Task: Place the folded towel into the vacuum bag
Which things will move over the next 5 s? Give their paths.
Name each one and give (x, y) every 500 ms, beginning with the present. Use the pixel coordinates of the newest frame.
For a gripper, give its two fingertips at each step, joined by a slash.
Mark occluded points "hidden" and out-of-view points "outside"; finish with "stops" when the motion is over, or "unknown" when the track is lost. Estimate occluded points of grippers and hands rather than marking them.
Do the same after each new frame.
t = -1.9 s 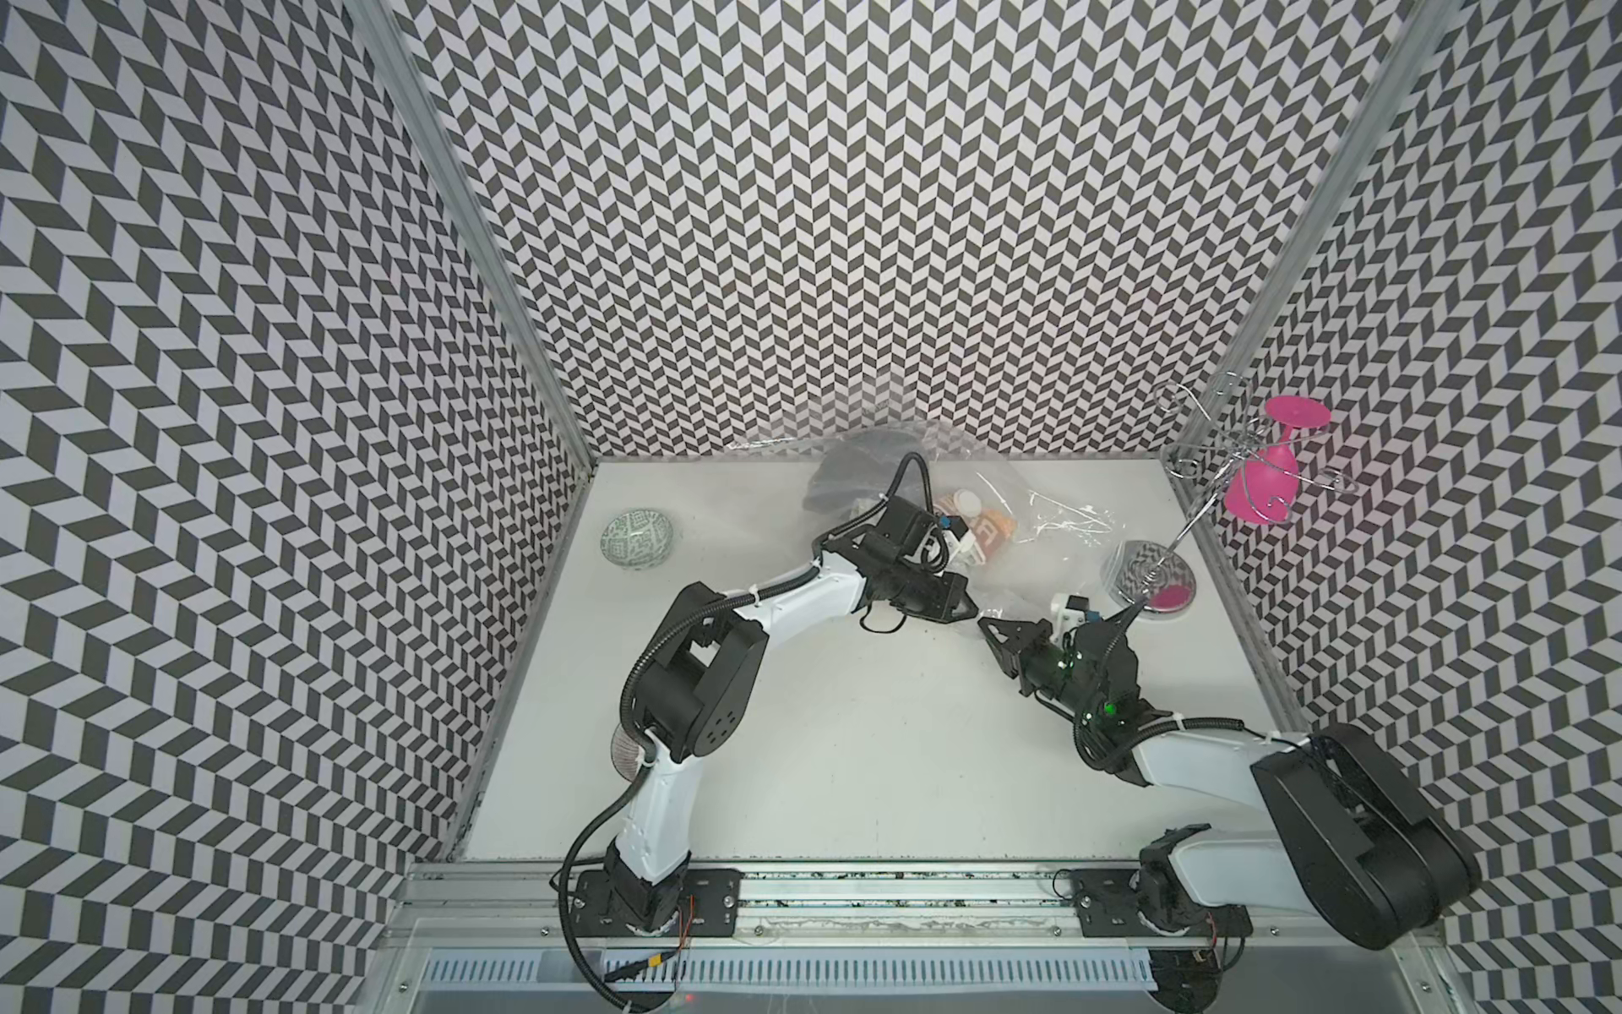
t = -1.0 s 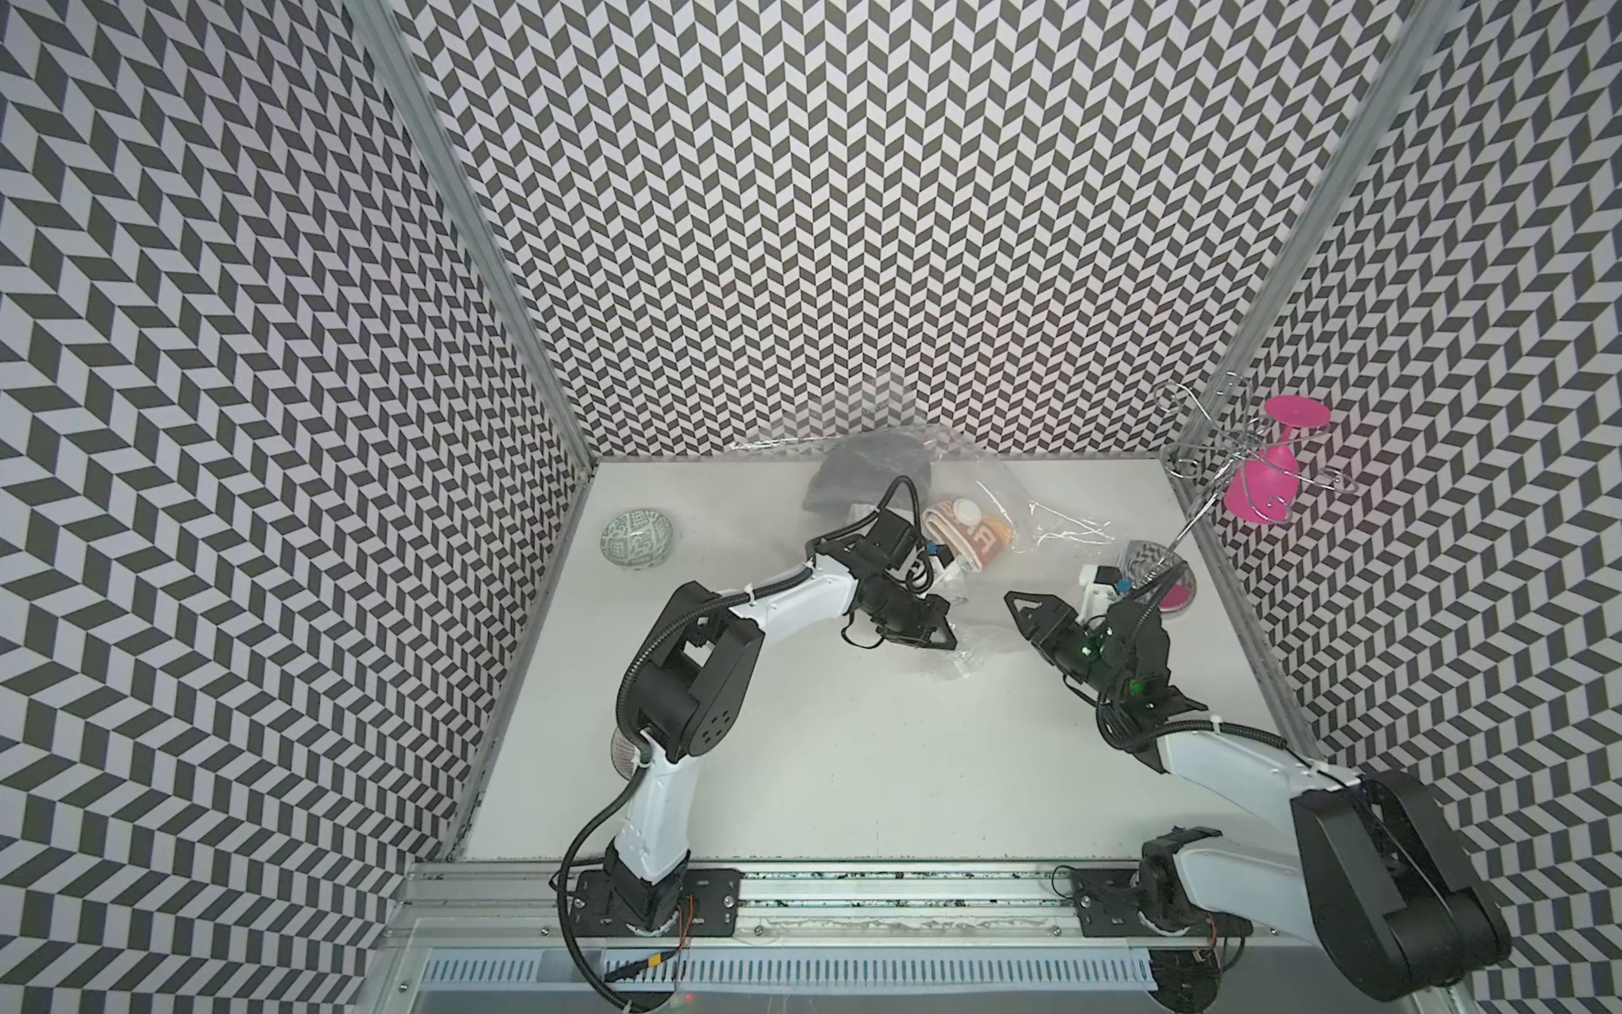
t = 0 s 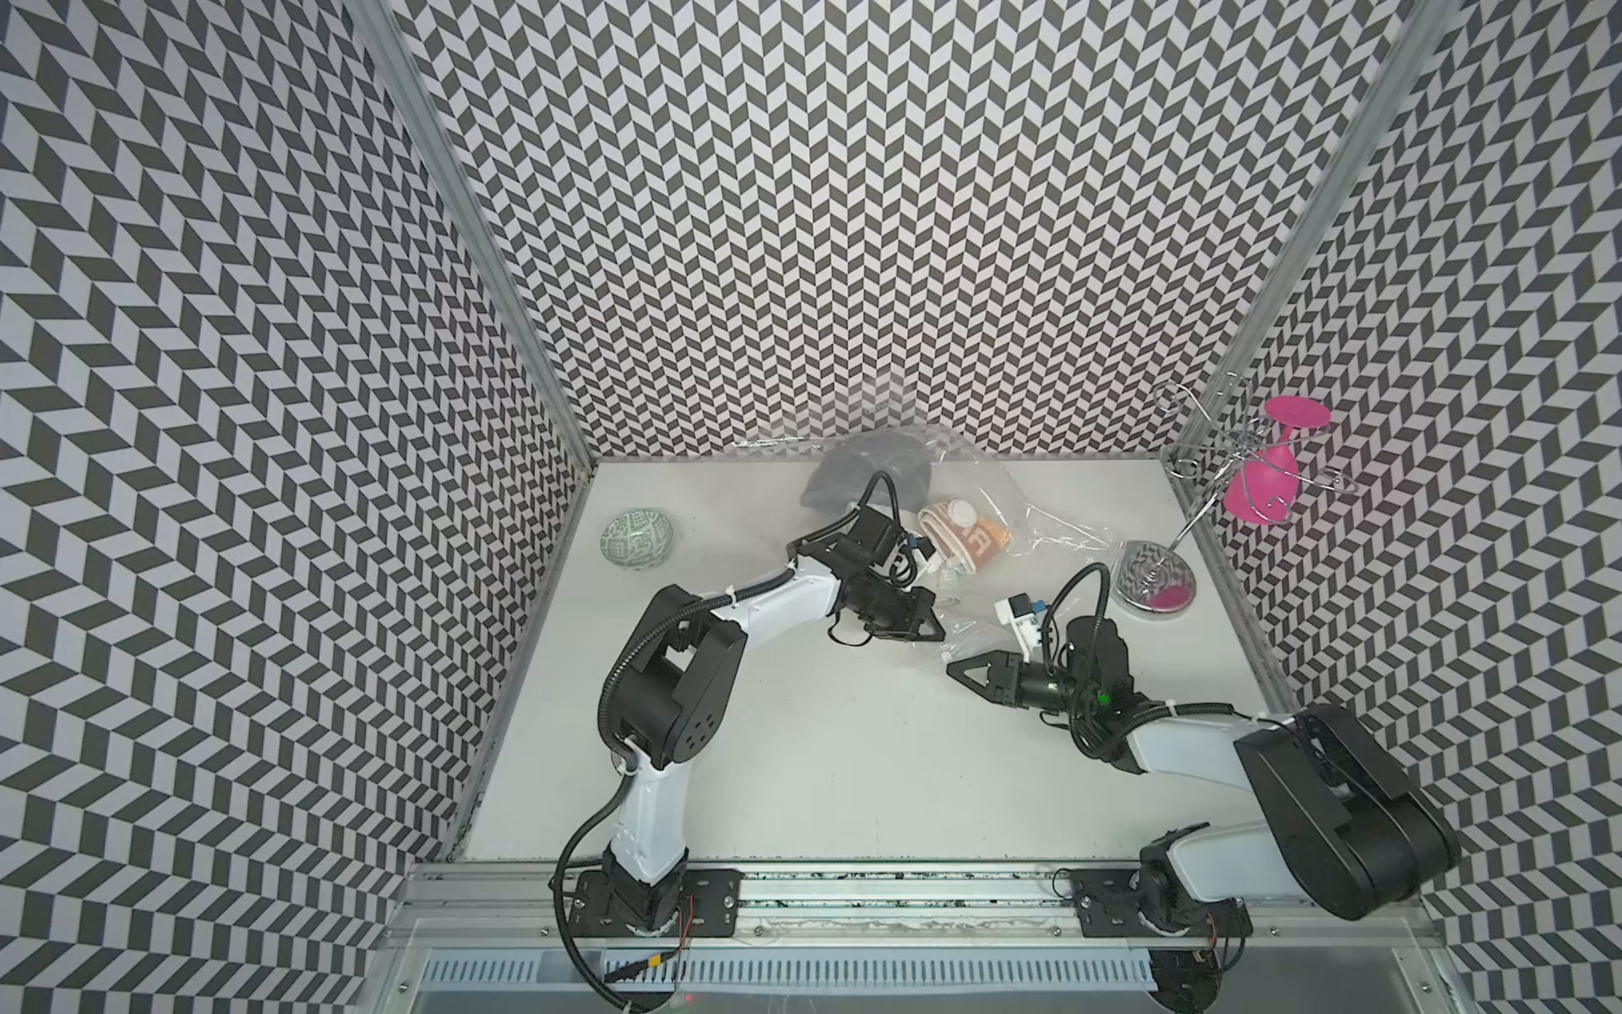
robot's right gripper: (946, 671)/(951, 673) (942, 659)/(943, 660) (941, 651)/(943, 652) (947, 641)/(948, 642) (952, 632)/(953, 634) (954, 623)/(955, 625) (953, 620)/(954, 622) (958, 612)/(959, 614) (974, 612)/(975, 615) (984, 613)/(986, 616) (981, 632)/(993, 643)

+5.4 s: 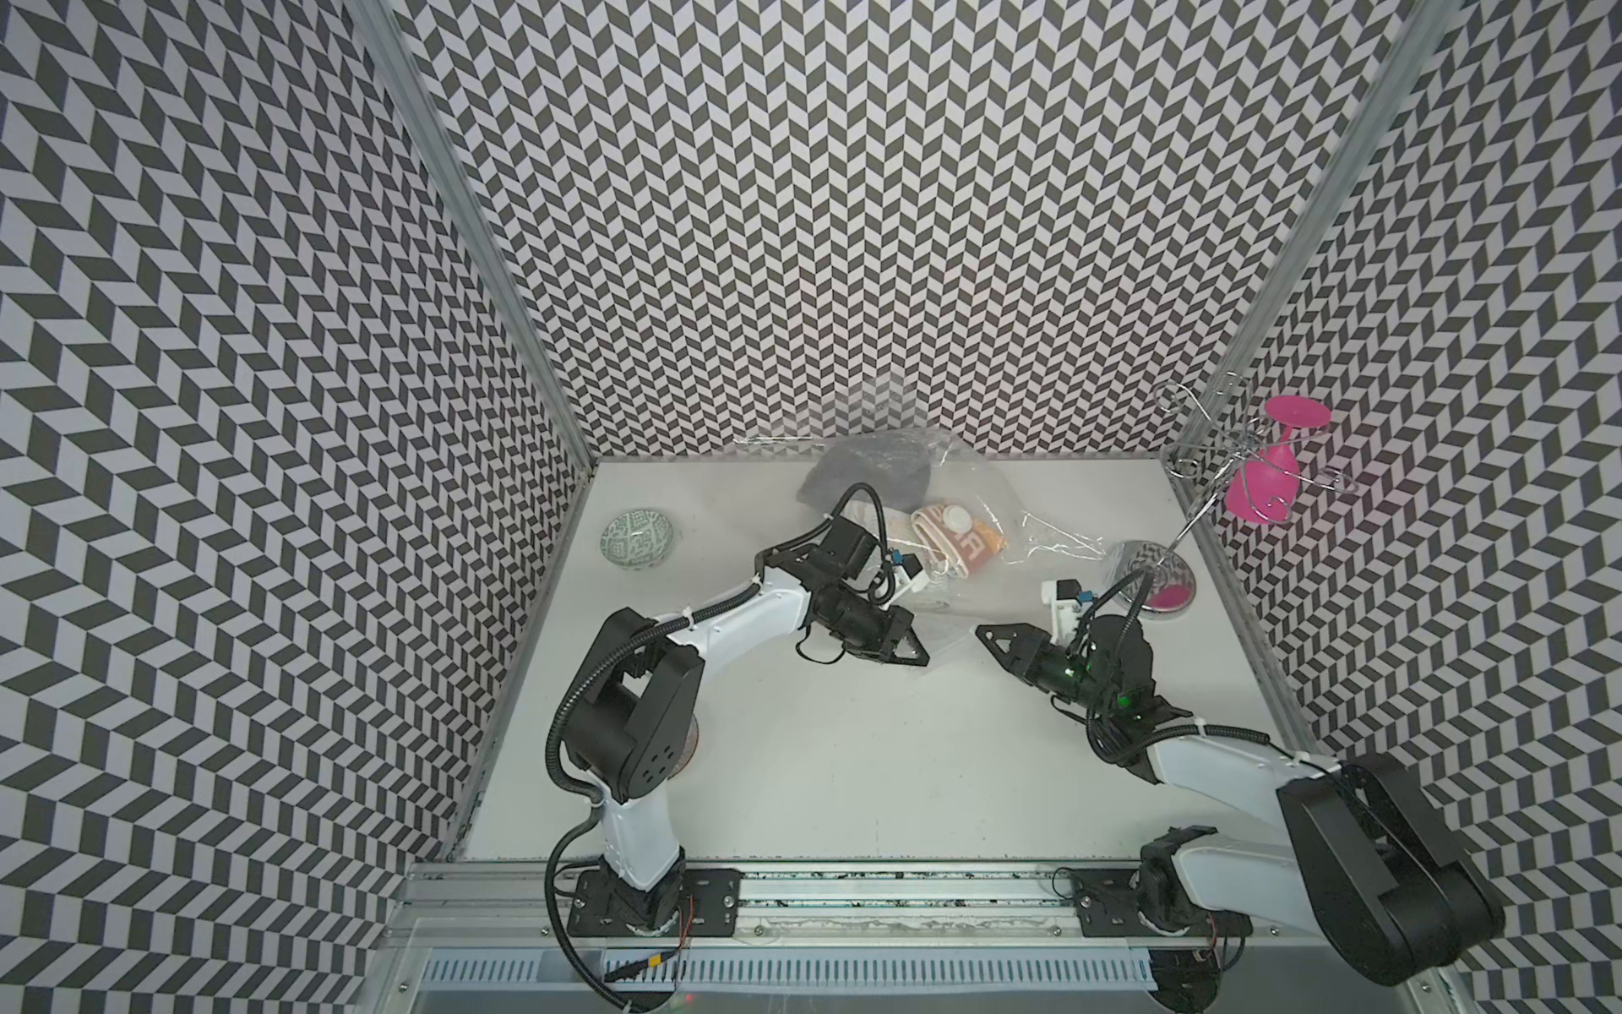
robot's left gripper: (928, 663)/(929, 663) (927, 662)/(928, 662) (925, 659)/(926, 660) (927, 661)/(927, 662) (927, 660)/(928, 660) (925, 664)/(926, 665) (922, 671)/(923, 671) (910, 677)/(911, 677) (900, 682)/(901, 683) stops
robot's right gripper: (977, 630)/(985, 636) (970, 630)/(973, 633) (974, 625)/(976, 627) (984, 627)/(985, 630) (989, 624)/(990, 627) (997, 628)/(998, 630) (1008, 634)/(1009, 637) (1017, 620)/(1022, 631) (997, 631)/(1006, 644) (982, 645)/(987, 650) (978, 643)/(980, 644)

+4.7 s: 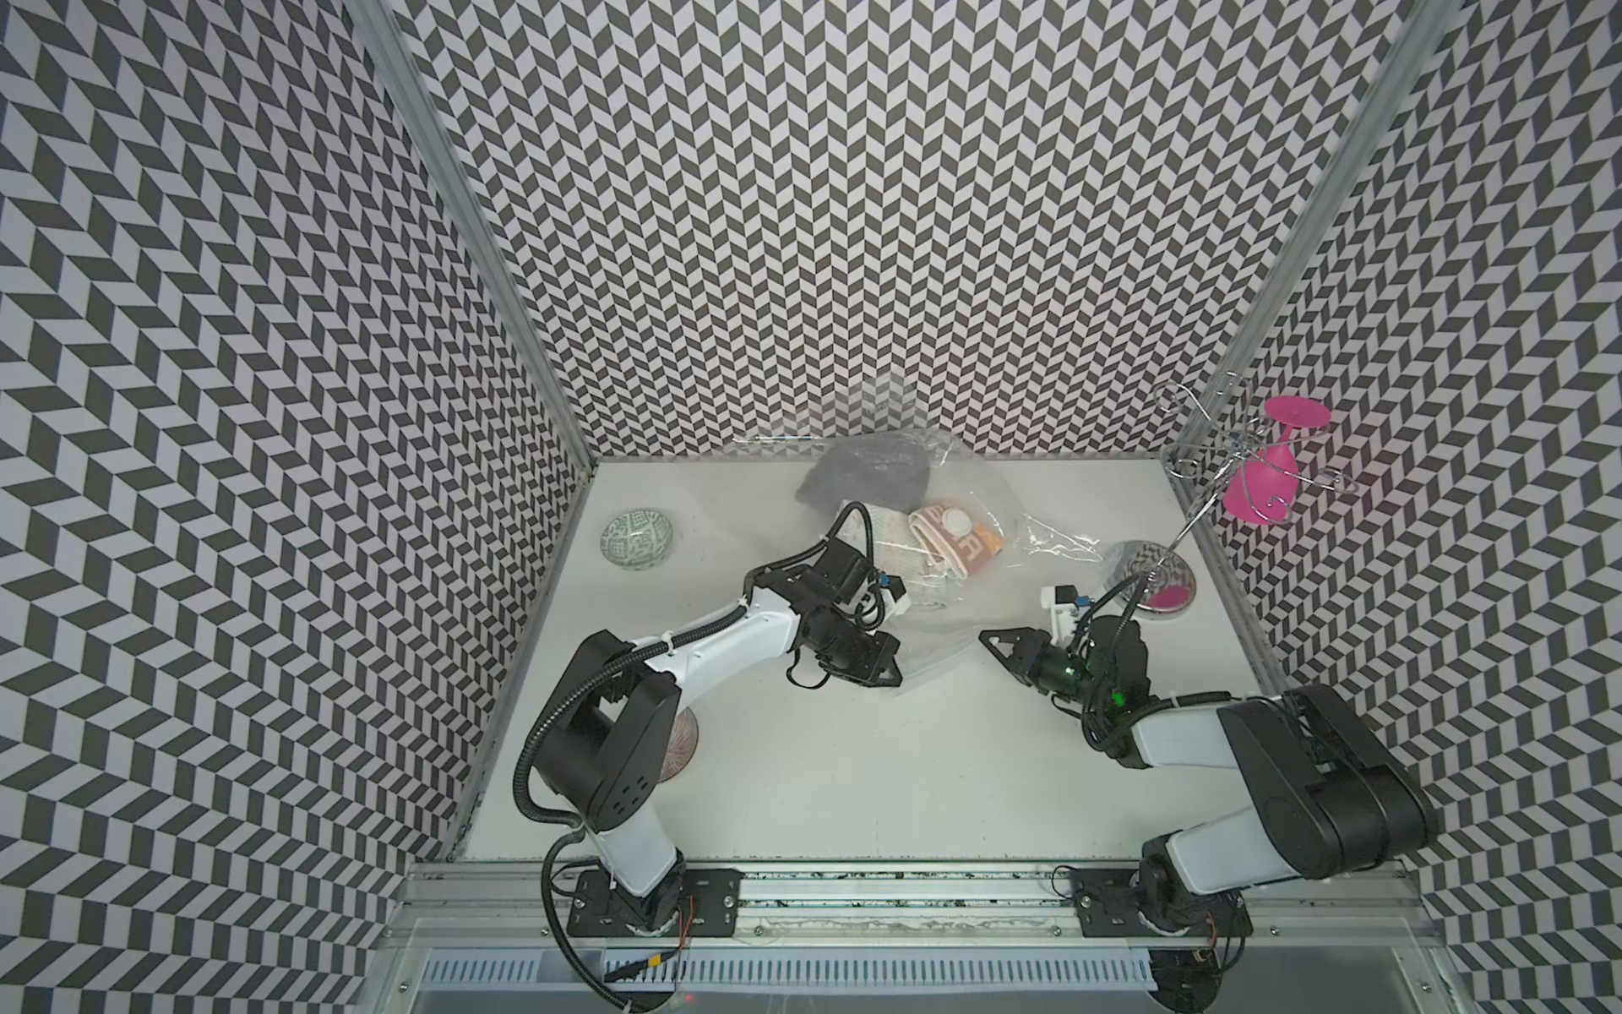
robot's right gripper: (979, 636)/(983, 640) (981, 641)/(982, 643) (990, 635)/(990, 637) (996, 633)/(997, 636) (1010, 611)/(1017, 626) (1007, 627)/(1020, 638) (981, 654)/(989, 659) (972, 642)/(976, 645) (969, 639)/(971, 641) (981, 634)/(982, 636) (992, 630)/(993, 633)

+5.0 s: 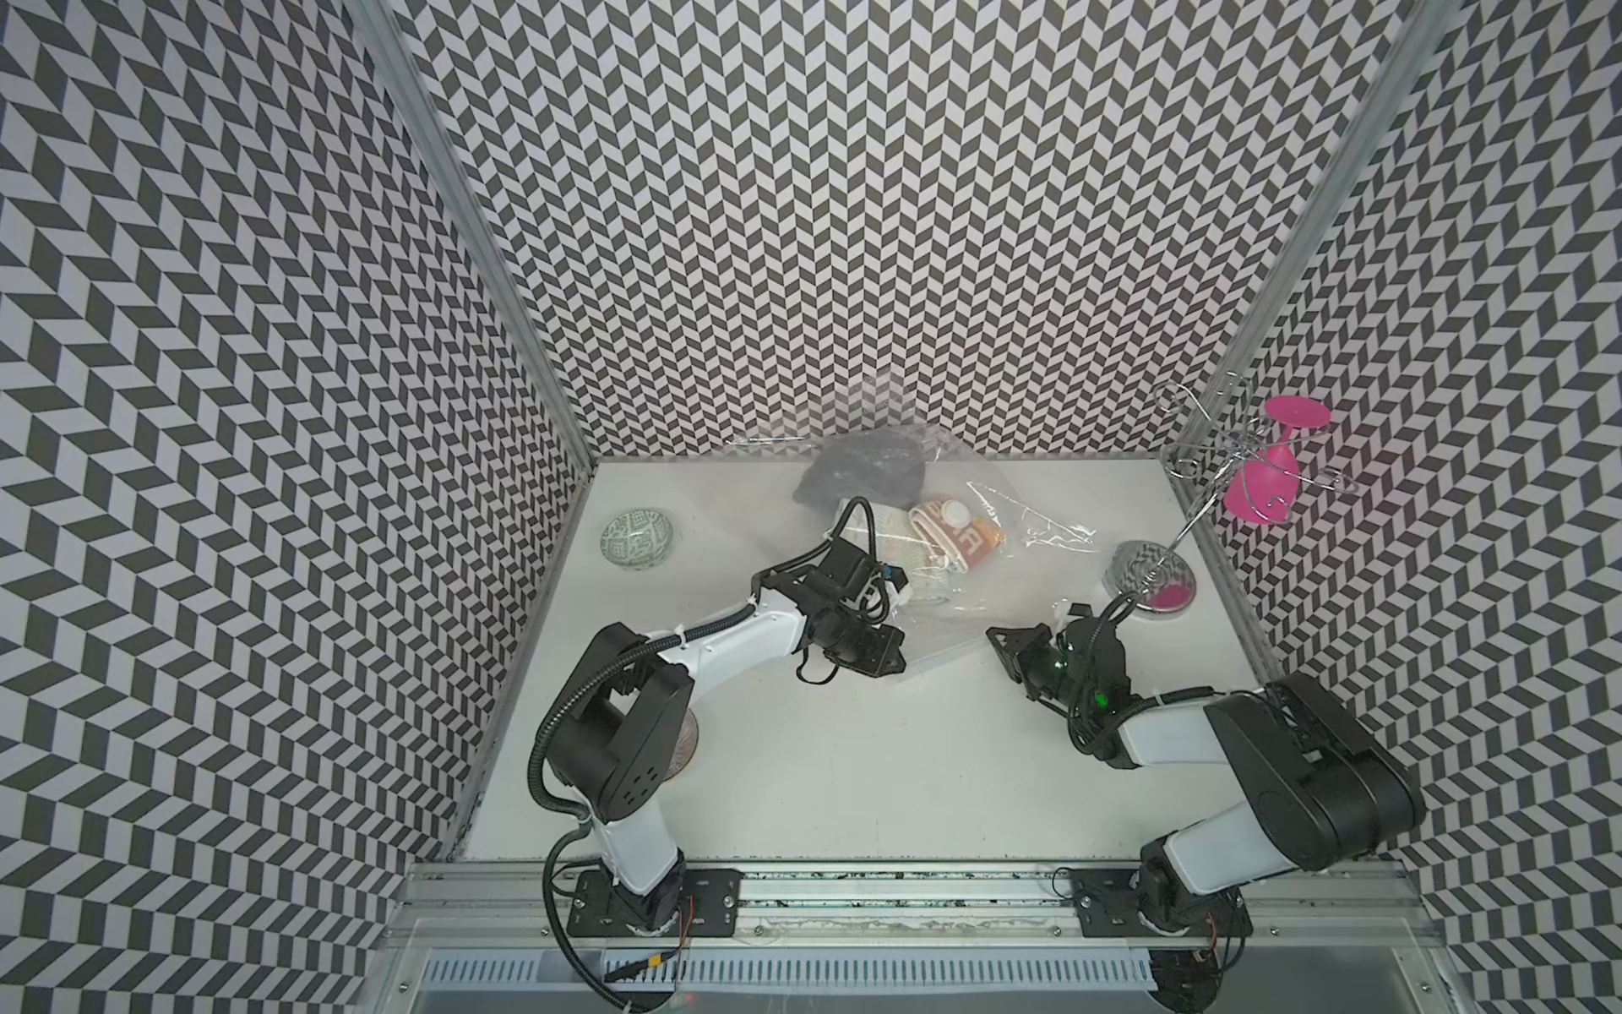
clear plastic vacuum bag: (905, 525) (905, 525) (905, 525) (905, 527) (905, 528) (907, 529) (912, 531) (939, 549) stops
folded gray towel: (859, 469) (859, 469) (859, 469) (860, 470) (862, 472) (866, 474) (871, 475) (900, 486) stops
folded orange and white towel: (956, 530) (955, 530) (953, 532) (953, 535) (952, 539) (951, 543) (955, 546) (993, 555) stops
folded pale green patterned towel: (897, 553) (897, 553) (895, 553) (892, 553) (888, 555) (883, 555) (884, 556) (921, 571) (934, 575) stops
robot's left gripper: (899, 669)/(899, 669) (898, 671)/(899, 671) (896, 668)/(897, 669) (881, 662)/(882, 662) (861, 665)/(861, 665) (844, 664)/(844, 664) (830, 662)/(831, 662) (781, 676)/(782, 676) (829, 657)/(858, 658) (891, 688)/(929, 694) (920, 674)/(934, 675)
robot's right gripper: (992, 631)/(993, 634) (1001, 633)/(1002, 636) (1015, 630)/(1016, 633) (1030, 630)/(1030, 633) (1043, 628)/(1043, 631) (1062, 628)/(1062, 631) (1075, 628)/(1075, 631) (1139, 616)/(1140, 619) (1134, 622)/(1135, 626) stops

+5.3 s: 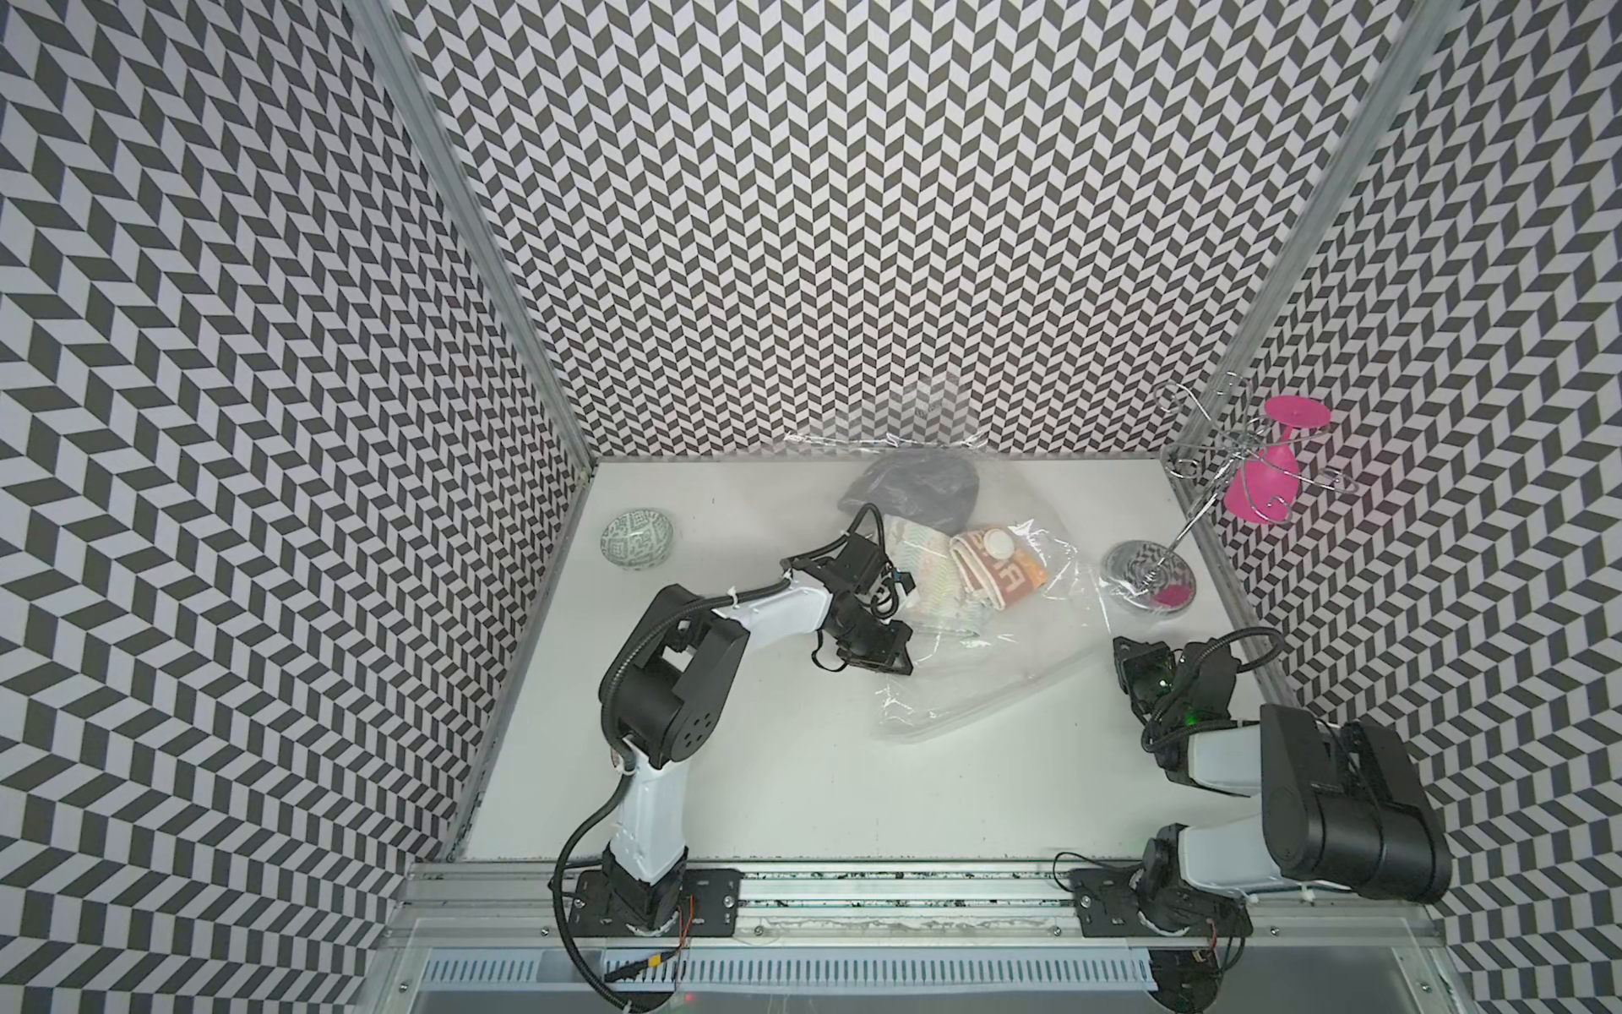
folded pale green patterned towel: (933, 575) (913, 582) (902, 585) (902, 583) (905, 581) (905, 579) (896, 575) stops
robot's left gripper: (911, 672)/(911, 672) (888, 694)/(888, 694) (884, 687)/(884, 688) (878, 685)/(879, 686) (875, 684)/(875, 684) (872, 681)/(873, 681) (827, 649)/(874, 657) (748, 542)/(803, 534) (645, 603)/(705, 586) (633, 589)/(693, 573) (632, 593)/(695, 580)
robot's right gripper: (1117, 640)/(1118, 643) (1098, 644)/(1098, 647) (1101, 640)/(1102, 643) (1110, 644)/(1110, 647) (1120, 647)/(1120, 651) (1127, 649)/(1127, 653) (1187, 596)/(1196, 645) (1166, 554)/(1211, 594) (1114, 575)/(1179, 597) (1079, 571)/(1143, 576) (1080, 579)/(1144, 584)

